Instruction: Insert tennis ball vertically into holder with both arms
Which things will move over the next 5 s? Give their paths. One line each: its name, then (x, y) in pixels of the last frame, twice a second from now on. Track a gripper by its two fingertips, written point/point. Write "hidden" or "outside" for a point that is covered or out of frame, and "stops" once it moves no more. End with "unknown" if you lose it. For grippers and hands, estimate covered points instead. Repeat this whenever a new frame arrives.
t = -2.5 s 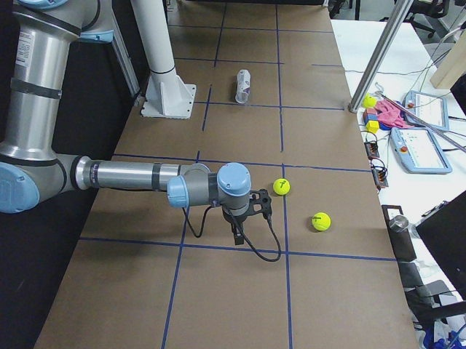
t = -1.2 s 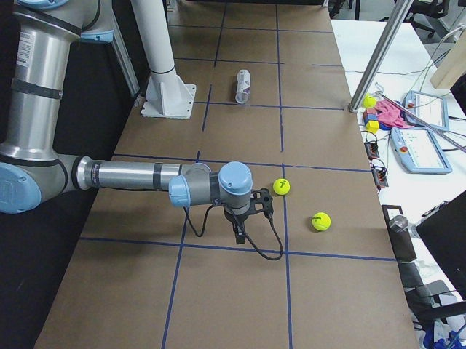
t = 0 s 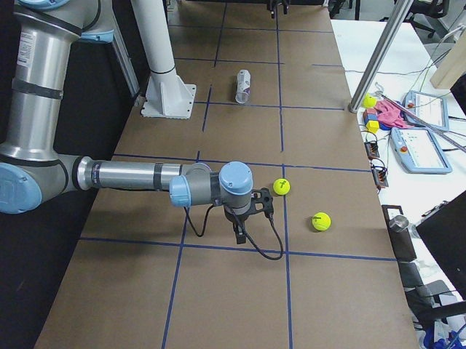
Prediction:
robot's left gripper: (285, 15)/(274, 19) (278, 41)/(264, 44) (258, 66)/(243, 69) (254, 71)/(237, 74) (251, 75)/(235, 78) (252, 82)/(236, 85) (251, 85)/(235, 88) (251, 91)/(236, 93) (252, 92)/(237, 94) stops

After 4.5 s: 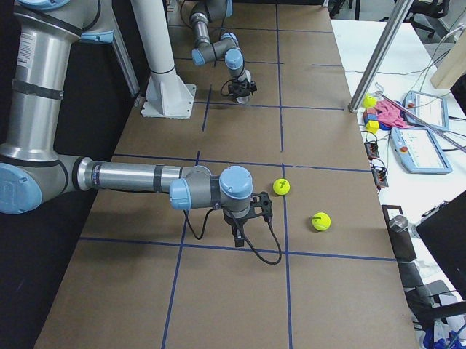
clear tennis ball can: (242, 87) (243, 87) (244, 85) (246, 82) (248, 79) (251, 75) (253, 71) (257, 73) (261, 78) (263, 83) (263, 84)
robot's left gripper: (252, 94)/(237, 96) (251, 94)/(238, 96) (251, 94)/(239, 96) (250, 94)/(240, 95) (255, 84)/(245, 86) (262, 73)/(251, 77) (264, 69)/(253, 71) (266, 65)/(255, 67) (272, 71)/(261, 74) (272, 75)/(262, 77) (272, 78)/(261, 80)

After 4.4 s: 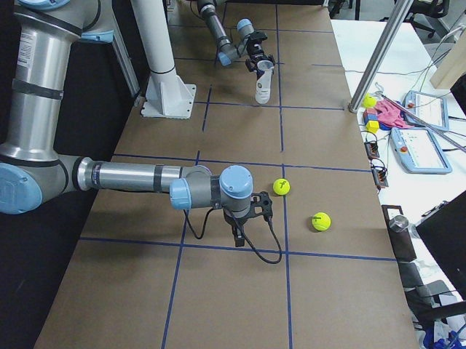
robot's right gripper: (235, 217)/(239, 241) (235, 217)/(239, 241) (235, 216)/(239, 240) (236, 216)/(240, 240) (238, 215)/(242, 239) (251, 200)/(257, 223) (264, 180)/(270, 200) (270, 175)/(276, 193) (277, 175)/(284, 192) (279, 177)/(286, 193) (279, 179)/(286, 194)

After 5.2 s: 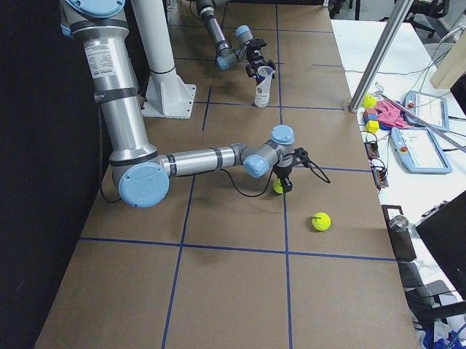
yellow tennis ball: (281, 185) (277, 151) (272, 116) (269, 89) (268, 78) (268, 68) (267, 61) (267, 65) (264, 83) (263, 98) (263, 98)
robot's right gripper: (280, 180)/(285, 191) (282, 157)/(287, 168) (279, 116)/(280, 127) (268, 78)/(266, 88) (271, 56)/(268, 65) (270, 56)/(267, 64) (269, 59)/(266, 67) (268, 62)/(265, 70) (268, 60)/(264, 72) (267, 61)/(264, 72) (267, 65)/(265, 76)

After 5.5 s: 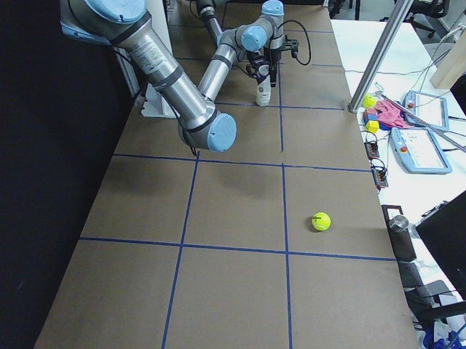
yellow tennis ball: (321, 222) (321, 222) (321, 222) (321, 222) (321, 222) (321, 222) (321, 222) (321, 222) (322, 221) (323, 218) (318, 186)
robot's right gripper: (272, 74)/(273, 86) (278, 88)/(281, 101) (288, 114)/(295, 127) (303, 146)/(313, 161) (311, 179)/(324, 195) (312, 198)/(326, 214) (312, 208)/(326, 223) (313, 211)/(328, 225) (312, 216)/(326, 230) (316, 216)/(327, 225) (319, 187)/(328, 198)

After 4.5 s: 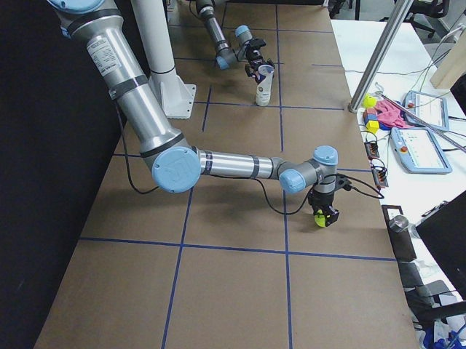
yellow tennis ball: (323, 218) (317, 183) (311, 148) (299, 117) (285, 87) (270, 58) (271, 56) (270, 58) (268, 60) (265, 68) (264, 87)
robot's right gripper: (316, 214)/(327, 224) (319, 184)/(328, 196) (313, 148)/(318, 160) (279, 102)/(280, 113) (262, 69)/(260, 78) (268, 55)/(265, 64) (270, 53)/(268, 61) (269, 56)/(266, 64) (264, 59)/(262, 67) stops

